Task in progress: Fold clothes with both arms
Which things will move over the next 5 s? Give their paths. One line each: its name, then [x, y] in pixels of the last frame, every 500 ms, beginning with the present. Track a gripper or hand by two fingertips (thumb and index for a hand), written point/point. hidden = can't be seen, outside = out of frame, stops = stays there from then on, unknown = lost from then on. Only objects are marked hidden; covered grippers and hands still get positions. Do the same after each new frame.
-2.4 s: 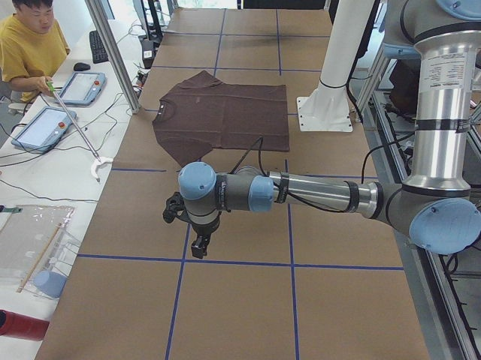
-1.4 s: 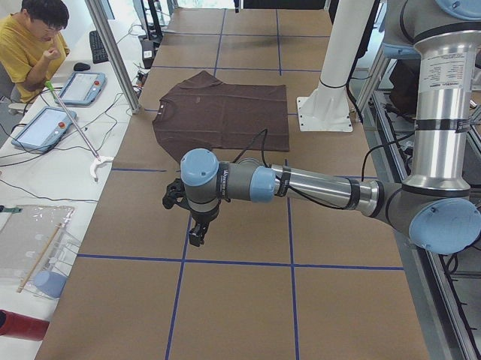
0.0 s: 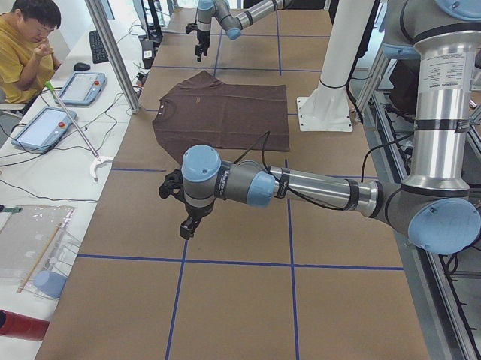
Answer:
hand on the left: [45, 44]/[50, 46] [38, 45]/[43, 47] [32, 47]/[36, 48] [32, 42]/[36, 42] [32, 37]/[35, 37] [32, 34]/[36, 33] stops
hand on the right: [50, 52]/[50, 47] [48, 61]/[48, 63] [45, 70]/[47, 79] [46, 70]/[49, 78] stops
robot's left gripper: [190, 234]/[206, 212] [191, 235]/[206, 212] [190, 235]/[206, 212] [190, 234]/[206, 211] [190, 233]/[206, 211] [191, 231]/[207, 208] [191, 230]/[207, 207] [189, 229]/[205, 207] [183, 213]/[197, 191] [176, 183]/[184, 164] [182, 167]/[186, 151]
robot's right gripper: [201, 61]/[206, 56] [200, 70]/[206, 64] [201, 73]/[206, 67] [203, 74]/[206, 70] [203, 73]/[203, 73] [196, 79]/[196, 79] [191, 87]/[192, 87] [191, 89]/[195, 86] [196, 68]/[205, 64] [210, 44]/[218, 42] [218, 37]/[224, 34]

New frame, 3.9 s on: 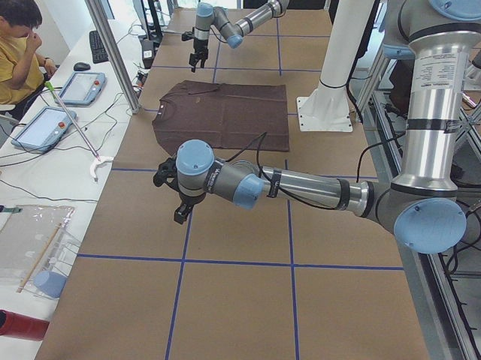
hand on the left: [32, 34]/[33, 29] [32, 35]/[33, 31] [32, 36]/[33, 32] [31, 37]/[33, 33] [27, 40]/[30, 37] [24, 43]/[27, 40] [19, 45]/[23, 41] [14, 46]/[18, 41] [25, 66]/[29, 76] [30, 69]/[36, 76] [33, 67]/[41, 73]
hand on the right: [48, 70]/[51, 76] [48, 70]/[51, 76] [48, 70]/[51, 76] [47, 70]/[50, 77] [42, 71]/[45, 78] [36, 71]/[40, 79] [27, 73]/[32, 80] [18, 74]/[24, 81] [23, 76]/[29, 79] [30, 72]/[35, 77] [33, 67]/[39, 73]
robot's left gripper: [184, 221]/[199, 199] [178, 191]/[188, 171] [180, 169]/[184, 152] [181, 168]/[186, 155] [182, 169]/[185, 158] [183, 167]/[186, 159] [183, 168]/[185, 161] [183, 166]/[185, 162] [185, 151]/[185, 151] [188, 135]/[188, 135] [186, 132]/[186, 132]
robot's right gripper: [194, 76]/[201, 72] [206, 49]/[214, 46] [217, 37]/[224, 35] stops

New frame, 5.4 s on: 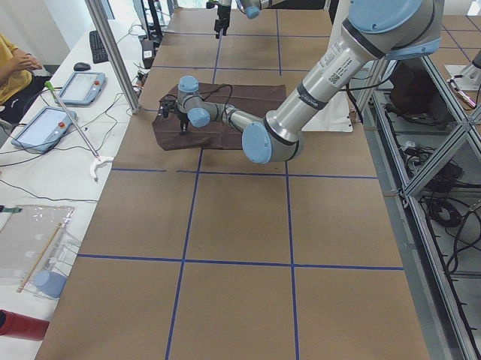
hand on the left: [32, 58]/[41, 66] [32, 60]/[42, 65] [38, 62]/[46, 64] [53, 65]/[62, 64] [69, 68]/[77, 65] [71, 68]/[79, 64] [54, 64]/[62, 63] [37, 60]/[46, 61] [29, 58]/[38, 61] [28, 60]/[36, 64] [27, 61]/[35, 65]
robot's left gripper: [184, 132]/[184, 132] [190, 135]/[191, 125] [201, 134]/[202, 123] [203, 135]/[203, 124] [204, 136]/[204, 126] [204, 137]/[205, 126] [204, 136]/[205, 125] [205, 135]/[206, 124] [233, 136]/[232, 125] [267, 143]/[264, 132] [284, 151]/[280, 141]
robot's right gripper: [218, 38]/[225, 35] [227, 48]/[234, 46] [253, 66]/[261, 62] [276, 82]/[284, 76] [280, 87]/[288, 82] [279, 88]/[287, 83] [279, 89]/[285, 85] [281, 87]/[282, 87] [281, 84]/[281, 84] stops

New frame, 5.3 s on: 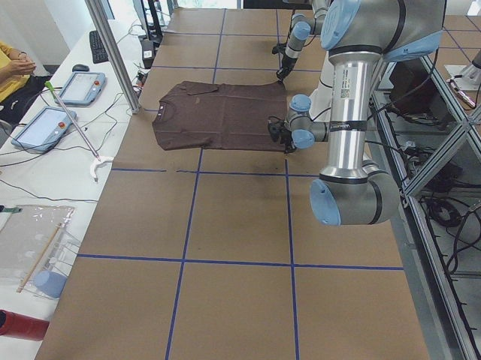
dark brown T-shirt: [221, 116] [222, 116] [221, 115] [216, 115] [211, 115] [207, 115] [203, 115] [199, 115] stops
robot's left gripper: [286, 152]/[282, 143] [286, 148]/[285, 146] [291, 139]/[291, 138] [287, 128]/[286, 128] [236, 124]/[236, 124] [202, 128]/[202, 128] [188, 136]/[188, 136] [180, 136]/[180, 135] [178, 138]/[178, 138] [177, 138]/[177, 136] [177, 135]/[177, 132]
robot's right gripper: [280, 83]/[281, 83] [280, 83]/[281, 83] [283, 81]/[283, 81] [281, 72]/[281, 72] [250, 73]/[250, 72] [217, 73]/[218, 73] [196, 76]/[196, 76] [189, 76]/[189, 76] [187, 78]/[188, 77] [183, 79]/[191, 76] [192, 77]/[199, 74]

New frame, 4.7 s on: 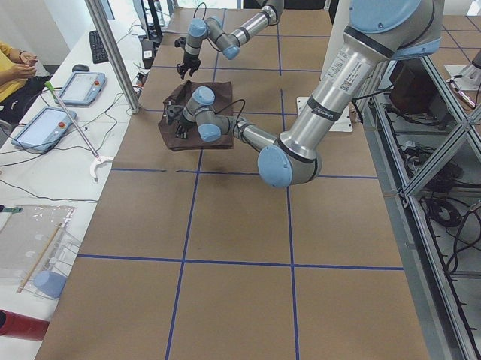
dark brown T-shirt: [198, 115] [198, 115] [198, 115] [198, 115] [198, 115] [202, 114] [217, 109] [242, 103] [267, 97] stops
robot's left gripper: [177, 137]/[177, 134] [177, 135]/[177, 132] [178, 135]/[178, 132] [179, 137]/[179, 134] [179, 138]/[179, 135] [179, 138]/[179, 134] [190, 125]/[190, 120] [214, 110]/[214, 96] [230, 117]/[228, 101] [244, 127]/[242, 118] [252, 131]/[250, 123]
robot's right gripper: [183, 79]/[191, 76] [203, 76]/[210, 73] [220, 79]/[228, 76] [224, 83]/[232, 79] [226, 85]/[233, 82] [231, 84]/[232, 84] [270, 77]/[270, 76] [310, 75]/[310, 74] [288, 69]/[294, 64] [265, 62]/[275, 58] [262, 64]/[273, 60]

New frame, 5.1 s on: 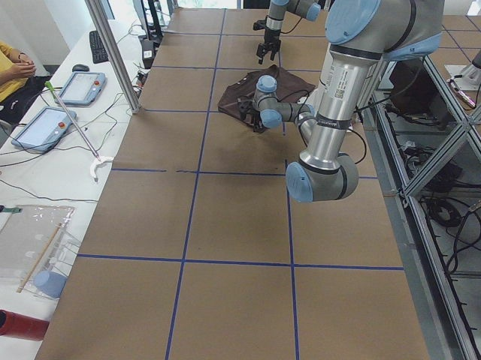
dark brown T-shirt: [267, 97] [267, 97] [267, 97] [267, 97] [266, 97] [261, 99] [250, 103] [240, 106] [229, 109] [222, 111] [222, 111]
robot's left gripper: [255, 131]/[252, 123] [260, 133]/[257, 124] [261, 135]/[258, 126] [261, 134]/[259, 127] [261, 131]/[260, 128] [259, 130]/[259, 129] [229, 129]/[229, 129] [186, 120]/[186, 120] [173, 120]/[174, 114] [183, 122]/[185, 114] [186, 125]/[188, 117]
robot's right gripper: [261, 64]/[272, 60] [260, 66]/[271, 62] [259, 65]/[270, 62] [259, 65]/[270, 61] [259, 65]/[270, 61] [258, 64]/[269, 61] [257, 64]/[268, 60] [256, 63]/[267, 60] [254, 68]/[265, 65] [250, 83]/[259, 79] [258, 95]/[261, 90]

